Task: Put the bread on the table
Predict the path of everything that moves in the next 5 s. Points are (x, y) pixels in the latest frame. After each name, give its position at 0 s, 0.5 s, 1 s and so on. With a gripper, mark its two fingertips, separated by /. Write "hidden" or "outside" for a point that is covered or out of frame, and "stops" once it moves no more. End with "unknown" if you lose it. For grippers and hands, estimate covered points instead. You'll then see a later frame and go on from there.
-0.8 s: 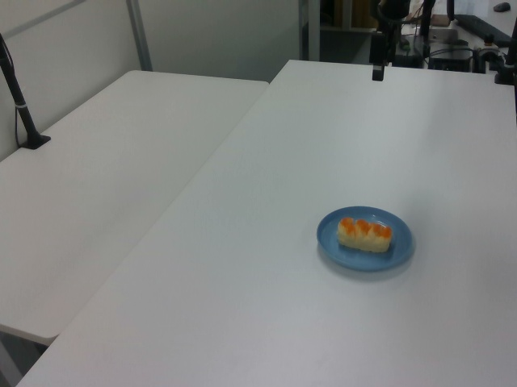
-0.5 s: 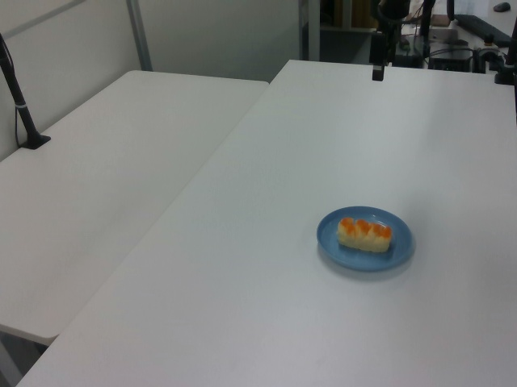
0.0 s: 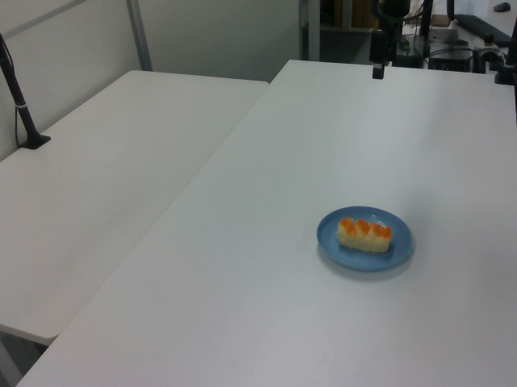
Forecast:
yellow bread with orange top: (364, 235) (364, 235) (364, 235) (364, 235) (364, 235) (364, 235) (364, 236) (365, 199) (368, 163) (372, 167) (373, 173)
gripper: (390, 63)/(378, 79) (390, 64)/(378, 80) (383, 85)/(373, 101) (370, 147)/(360, 168) (362, 210)/(352, 237) (365, 218)/(356, 245) (365, 233)/(360, 250) (366, 204)/(363, 217) (368, 154)/(366, 166) (374, 160)/(372, 176) (365, 129)/(359, 152)

